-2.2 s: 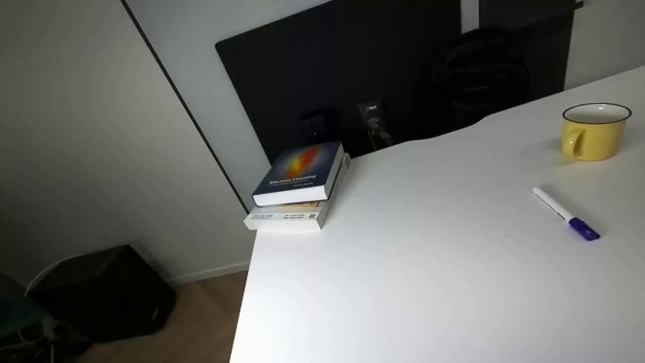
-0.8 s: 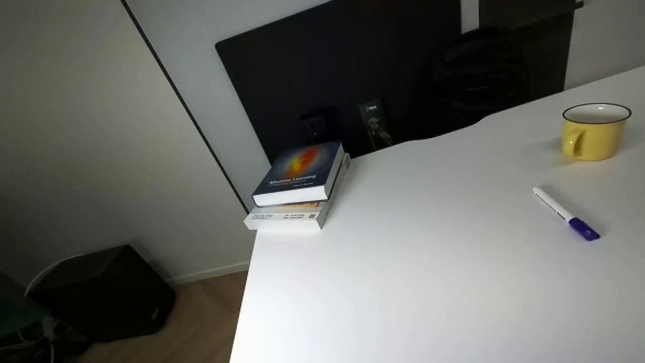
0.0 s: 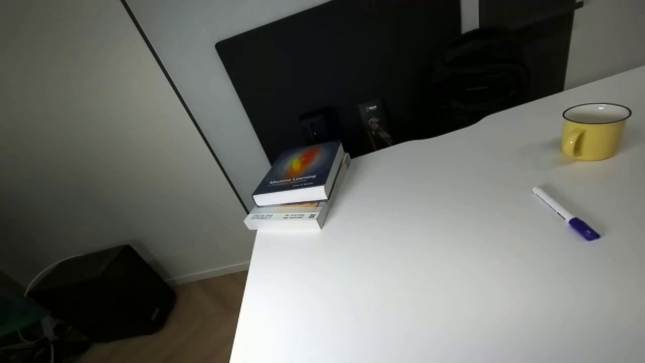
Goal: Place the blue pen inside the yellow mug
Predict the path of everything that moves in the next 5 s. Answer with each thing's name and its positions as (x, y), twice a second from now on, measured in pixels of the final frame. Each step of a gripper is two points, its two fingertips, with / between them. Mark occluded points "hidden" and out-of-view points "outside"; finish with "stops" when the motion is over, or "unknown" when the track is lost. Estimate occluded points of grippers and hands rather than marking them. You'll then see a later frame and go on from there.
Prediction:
black two-finger robot gripper: outside outside outside outside (569, 235)/(635, 210) (586, 240)/(644, 215) (580, 238)/(641, 217) (571, 235)/(637, 218) (565, 233)/(632, 219) (558, 230)/(627, 221) (572, 233)/(619, 226)

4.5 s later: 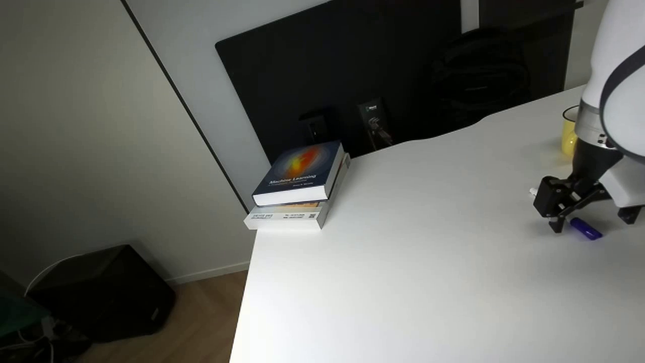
white marker pen with blue cap: (566, 214) (576, 216) (585, 219) (605, 205) (631, 181) (644, 162) (644, 148) (641, 124) (641, 104) (644, 100) (644, 100)
black two-finger robot gripper: (557, 230)/(627, 221) (573, 234)/(619, 226) (589, 237)/(611, 231) (618, 225)/(626, 218) (640, 211)/(644, 204) outside outside outside (644, 109)/(644, 103) stops

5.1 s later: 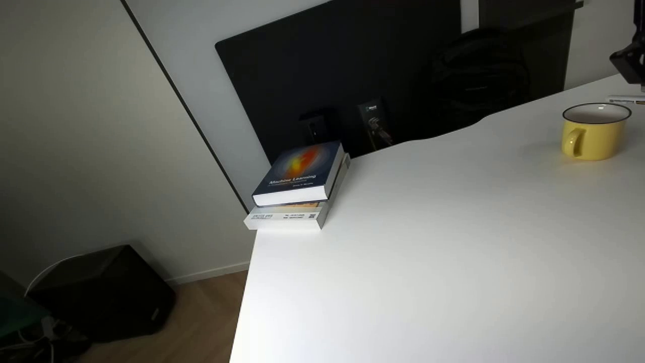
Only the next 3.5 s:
white marker pen with blue cap: (644, 100) (644, 101) (644, 103) (634, 104) (610, 105) (600, 108) (595, 115) (591, 122)
black two-finger robot gripper: (644, 105)/(644, 99) (644, 106)/(644, 100) (644, 108)/(644, 102) (636, 109)/(639, 103) (614, 110)/(625, 105) (602, 109)/(622, 107) (596, 112)/(622, 110) (591, 115)/(622, 114)

